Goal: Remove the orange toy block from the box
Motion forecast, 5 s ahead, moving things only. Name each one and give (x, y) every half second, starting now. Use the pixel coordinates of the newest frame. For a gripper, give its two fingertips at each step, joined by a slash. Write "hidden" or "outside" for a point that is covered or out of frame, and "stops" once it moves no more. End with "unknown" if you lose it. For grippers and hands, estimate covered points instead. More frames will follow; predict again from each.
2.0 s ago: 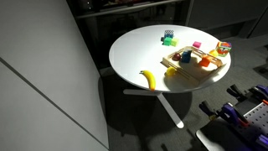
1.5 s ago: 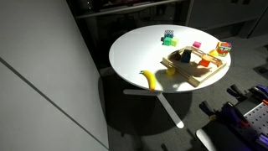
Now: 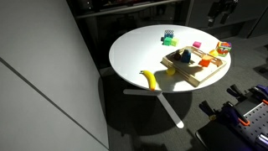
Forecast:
black robot gripper: (210, 26)/(222, 23) (207, 33)/(219, 28) (204, 41)/(215, 35) (201, 49)/(212, 44) (202, 54)/(212, 49) (203, 57)/(212, 52) (205, 59)/(212, 54) (206, 60)/(212, 55) (204, 60)/(210, 55) (202, 61)/(209, 56) (202, 62)/(208, 56)

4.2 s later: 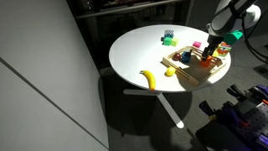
orange toy block: (205, 61) (205, 61) (206, 61) (204, 58) (205, 52) (207, 47) (205, 49) stops
black robot gripper: (204, 60)/(210, 55) (201, 61)/(209, 56) (202, 62)/(208, 57) (201, 58)/(207, 53) (201, 53)/(208, 48) (204, 48)/(210, 44) (204, 47)/(213, 44) (204, 46)/(216, 44) (207, 46)/(218, 44) (211, 47)/(221, 44) (214, 47)/(224, 44)

